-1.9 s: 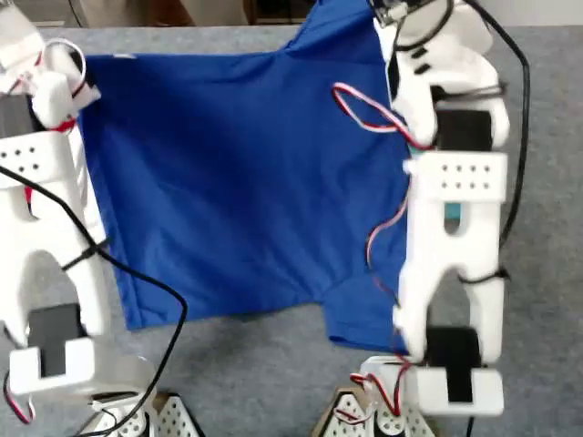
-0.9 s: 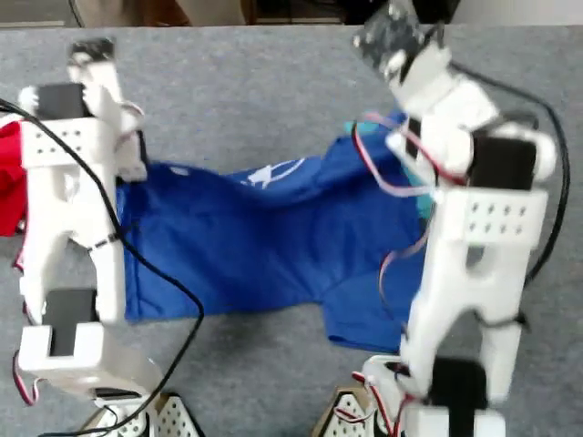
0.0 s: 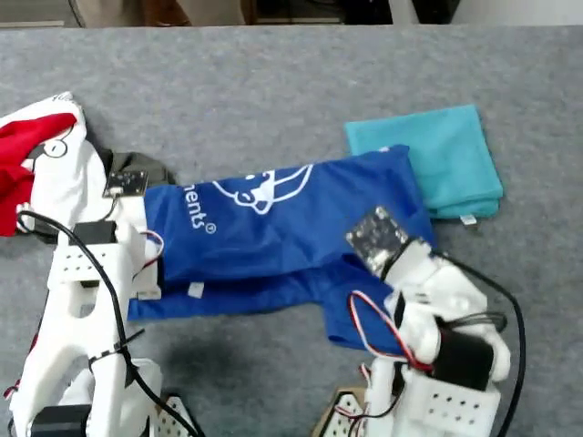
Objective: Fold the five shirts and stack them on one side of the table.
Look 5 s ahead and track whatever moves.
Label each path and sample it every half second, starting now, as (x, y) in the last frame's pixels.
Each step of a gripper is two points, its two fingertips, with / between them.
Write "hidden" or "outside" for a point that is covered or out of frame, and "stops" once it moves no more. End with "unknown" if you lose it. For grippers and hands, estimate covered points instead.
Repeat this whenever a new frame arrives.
left gripper: (142, 286)/(149, 283) (142, 293)/(149, 290) (141, 303)/(149, 301) (141, 305)/(148, 303) (141, 308)/(148, 306) (133, 302)/(147, 300) (118, 274)/(146, 269) (111, 244)/(141, 237) (107, 244)/(134, 239) (107, 228)/(133, 221) (114, 188)/(149, 179)
right gripper: (394, 293)/(401, 296) (388, 319)/(395, 322) (383, 334)/(390, 336) (381, 338)/(388, 340) (380, 340)/(387, 342) (379, 341)/(403, 319) (379, 327)/(433, 267) (383, 265)/(424, 229) (387, 208)/(413, 191) (400, 188)/(424, 174) (396, 180)/(421, 166)

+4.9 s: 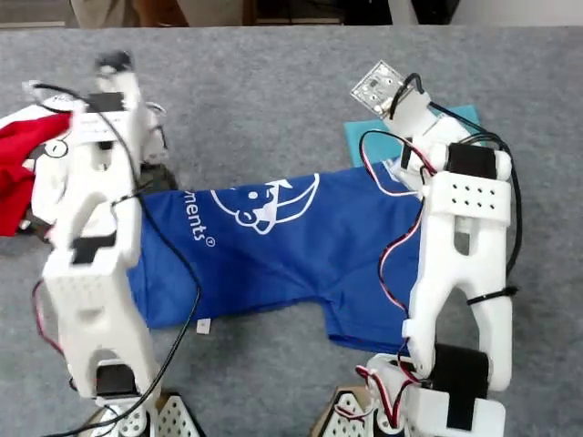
white printed shirt: (60, 171) (36, 162) (20, 155) (25, 172) (27, 182) stops
red shirt: (20, 168) (16, 135) (5, 120) (11, 124) stops
dark olive shirt: (106, 193) (69, 188) (35, 186) (57, 194) (71, 198) stops
left gripper: (124, 187)/(159, 178) (50, 196)/(89, 186) (5, 217)/(32, 196) (72, 223)/(104, 212) (107, 228)/(142, 222) (100, 232)/(136, 224) (102, 263)/(137, 262) (98, 306)/(125, 315) (86, 304)/(109, 312) (80, 302)/(101, 310) (84, 310)/(104, 320)
right gripper: (395, 180)/(421, 166) (397, 180)/(423, 166) (397, 180)/(423, 166) (390, 183)/(415, 169) (394, 186)/(416, 175) (412, 189)/(434, 180) (414, 216)/(438, 206) (399, 265)/(426, 254) (403, 291)/(427, 276) (398, 324)/(419, 302) (388, 342)/(403, 323)

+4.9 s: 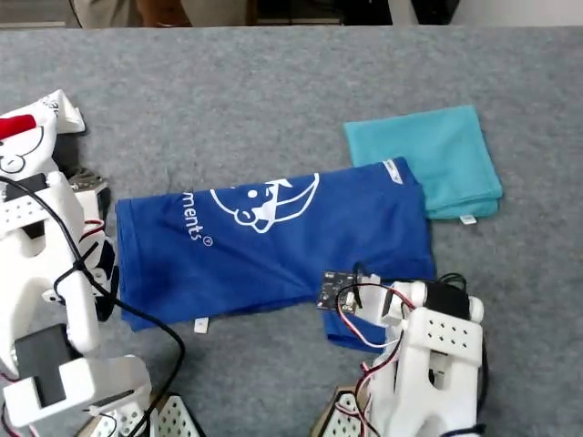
blue printed shirt: (285, 249) (285, 249) (282, 248) (277, 244) (272, 241) (268, 239) stops
left gripper: (84, 310)/(104, 319) (86, 313)/(106, 324) (87, 314)/(106, 325) (86, 313)/(105, 323) (86, 311)/(105, 320) (86, 311)/(105, 320) (83, 303)/(103, 310) (82, 300)/(102, 308) (82, 300)/(102, 308) (81, 298)/(101, 305) (77, 290)/(99, 295)
right gripper: (388, 342)/(404, 320) (387, 342)/(397, 331) (386, 322)/(393, 315) (386, 287)/(393, 281) (386, 253)/(393, 248) (367, 212)/(374, 208) (374, 228)/(390, 227) (370, 235)/(384, 231) (358, 220)/(371, 213) (351, 208)/(364, 200) (356, 246)/(369, 237)

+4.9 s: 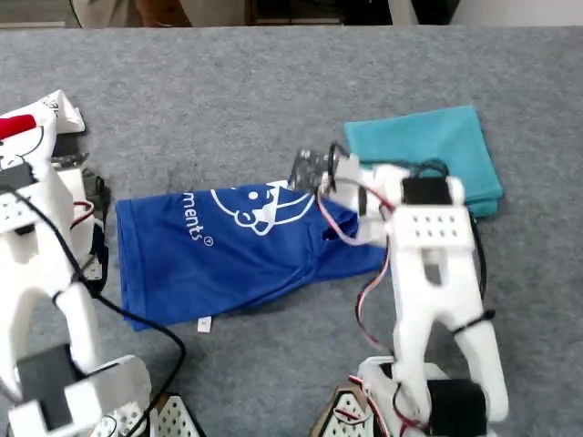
left gripper: (77, 288)/(98, 292) (78, 295)/(100, 300) (78, 295)/(100, 300) (78, 295)/(100, 300) (78, 295)/(100, 300) (78, 295)/(100, 300) (76, 296)/(103, 299) (71, 295)/(113, 289) (80, 283)/(129, 273) (97, 274)/(143, 263) (114, 271)/(157, 258)
right gripper: (364, 244)/(377, 235) (333, 227)/(346, 218) (329, 210)/(341, 203) (332, 234)/(345, 228) (329, 225)/(342, 219) (343, 193)/(355, 188) (328, 242)/(341, 237) (343, 232)/(355, 226) (353, 250)/(366, 243) (353, 274)/(366, 267) (353, 277)/(366, 269)

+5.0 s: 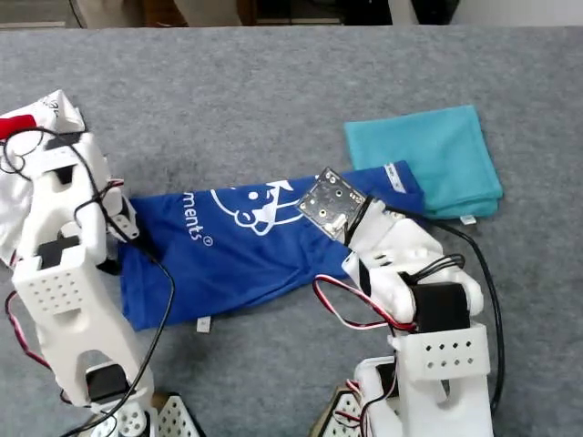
blue printed shirt: (268, 239) (268, 239) (268, 239) (255, 243) (225, 239) (196, 234) (244, 235) (249, 233) stops
left gripper: (114, 271)/(157, 258) (107, 275)/(149, 262) (115, 272)/(150, 260) (106, 269)/(120, 262) (91, 241)/(101, 236) (85, 209)/(94, 205) (215, 197)/(223, 198) (268, 210)/(280, 213) (282, 214)/(299, 216) (173, 193)/(194, 189) (175, 209)/(188, 204)
right gripper: (353, 277)/(366, 269) (354, 277)/(366, 269) (354, 277)/(367, 269) (355, 277)/(368, 269) (378, 267)/(391, 260) (404, 255)/(417, 249) (404, 255)/(417, 249) (409, 258)/(421, 252) (397, 248)/(411, 242) (330, 197)/(347, 188) (298, 186)/(314, 179)

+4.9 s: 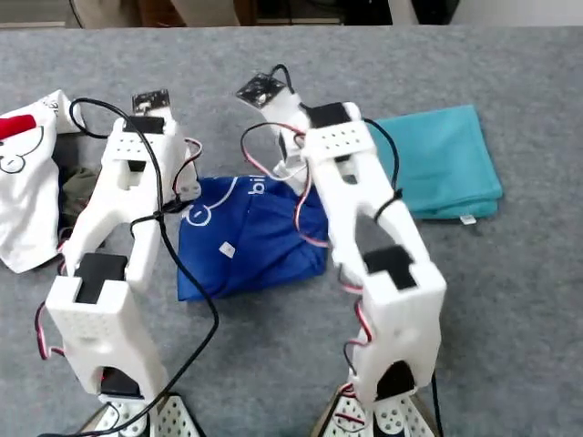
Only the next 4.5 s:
blue printed shirt: (253, 232) (254, 232) (254, 232) (255, 234) (257, 236) (260, 239) stops
left gripper: (175, 209)/(188, 204) (175, 209)/(188, 204) (149, 217)/(169, 214) (106, 268)/(128, 253) (98, 284)/(119, 270) (91, 300)/(110, 288) stops
right gripper: (295, 189)/(312, 182) (310, 173)/(322, 168) (257, 182)/(271, 177) (266, 208)/(279, 204) (284, 229)/(297, 226) (302, 251)/(315, 248) (299, 235)/(313, 231) (296, 219)/(311, 214) (299, 227)/(313, 222) (305, 250)/(318, 246)

